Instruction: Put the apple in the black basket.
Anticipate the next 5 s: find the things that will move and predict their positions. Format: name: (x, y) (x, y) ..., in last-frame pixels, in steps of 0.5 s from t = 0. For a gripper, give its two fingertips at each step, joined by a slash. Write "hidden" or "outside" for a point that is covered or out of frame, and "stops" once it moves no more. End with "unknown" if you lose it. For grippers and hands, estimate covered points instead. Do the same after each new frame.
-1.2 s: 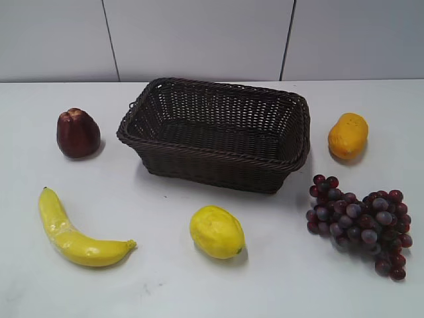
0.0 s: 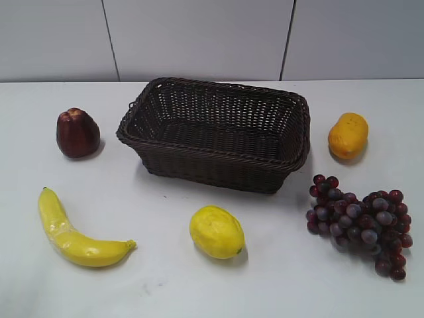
dark red apple: (78, 133) (78, 133) (78, 133) (78, 133) (71, 120) (99, 114) (155, 124) (212, 133) (219, 133) stops
robot's left gripper: outside outside/(23, 49) (67, 88)/(101, 97) (70, 118)/(102, 127) (65, 124)/(93, 133) (88, 19)/(120, 29) (212, 74)/(240, 88) (222, 115)/(249, 130) (213, 90)/(244, 109) outside outside

